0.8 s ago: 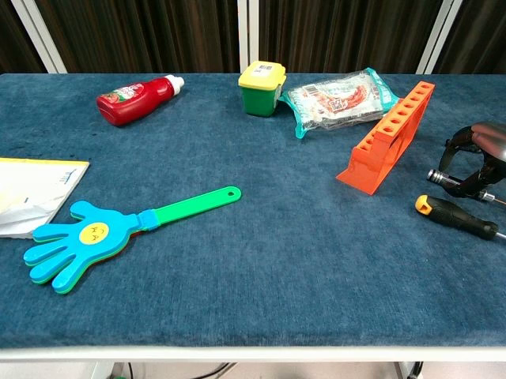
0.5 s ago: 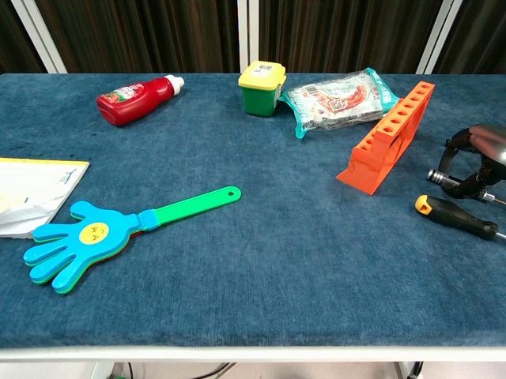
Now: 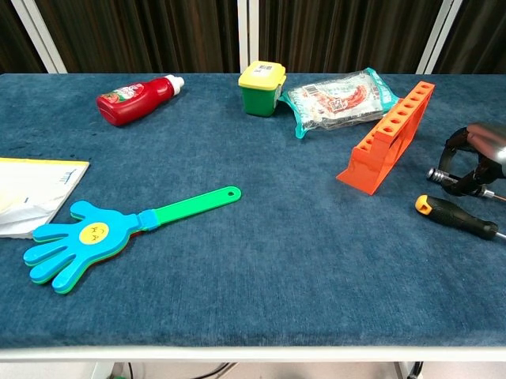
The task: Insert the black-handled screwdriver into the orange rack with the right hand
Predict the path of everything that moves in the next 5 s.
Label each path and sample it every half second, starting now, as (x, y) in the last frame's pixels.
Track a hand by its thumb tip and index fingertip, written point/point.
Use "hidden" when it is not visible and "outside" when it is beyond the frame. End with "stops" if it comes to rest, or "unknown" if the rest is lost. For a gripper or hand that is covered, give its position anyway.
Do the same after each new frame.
black-handled screwdriver with silver cap: (464, 186) (489, 126) hidden (429, 17) (433, 22) (431, 34) (429, 47) (426, 63) (424, 75) (419, 83) (415, 86)
black robot hand: (447, 188)/(440, 171) (477, 124)/(467, 101) outside outside (448, 0)/(446, 0) (444, 9)/(444, 2) (440, 22)/(443, 7) (438, 42)/(443, 23) (437, 55)/(442, 36) (432, 62)/(437, 44) (426, 63)/(432, 46)

